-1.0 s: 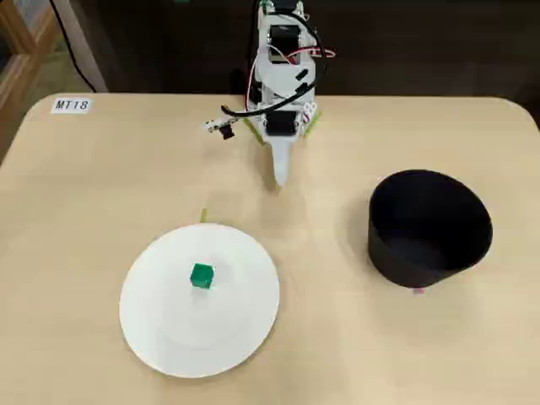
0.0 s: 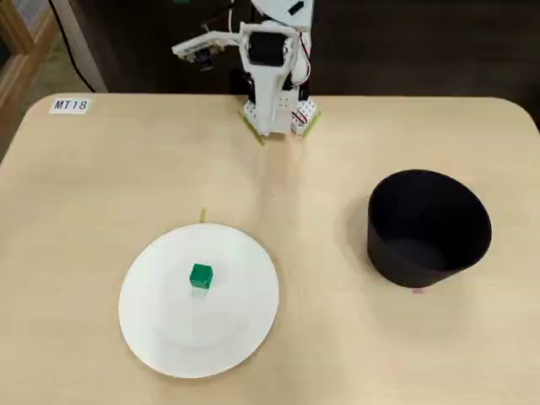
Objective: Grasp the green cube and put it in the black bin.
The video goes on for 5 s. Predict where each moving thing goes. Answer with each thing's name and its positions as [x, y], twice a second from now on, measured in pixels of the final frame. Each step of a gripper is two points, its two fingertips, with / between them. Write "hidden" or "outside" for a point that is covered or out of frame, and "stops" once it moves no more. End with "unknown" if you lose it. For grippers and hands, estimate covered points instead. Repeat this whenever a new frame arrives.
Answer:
green cube: [202, 276] [202, 276] [202, 276] [202, 276] [201, 278] [201, 280] [201, 283] [201, 278] [239, 197] [397, 174] [428, 202]
white robot gripper: [265, 135]/[266, 132] [225, 189]/[226, 184] [206, 241]/[209, 233] [196, 281]/[203, 262] [189, 296]/[203, 269] [187, 303]/[203, 274] [192, 299]/[203, 276] [196, 291]/[203, 273] [236, 212]/[239, 198] [407, 188]/[391, 175] [439, 213]/[421, 201]

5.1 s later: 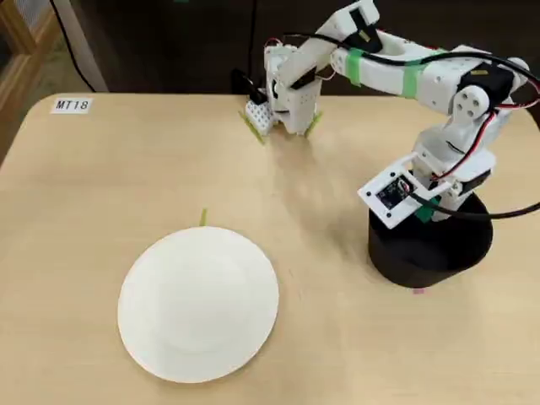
green cube: [426, 209] [412, 227] stops
white robot gripper: [437, 220]/[419, 208] [477, 245]/[421, 209] [382, 197]/[356, 178] [303, 162]/[301, 157] [290, 181]/[290, 176] [284, 189]/[284, 184] stops

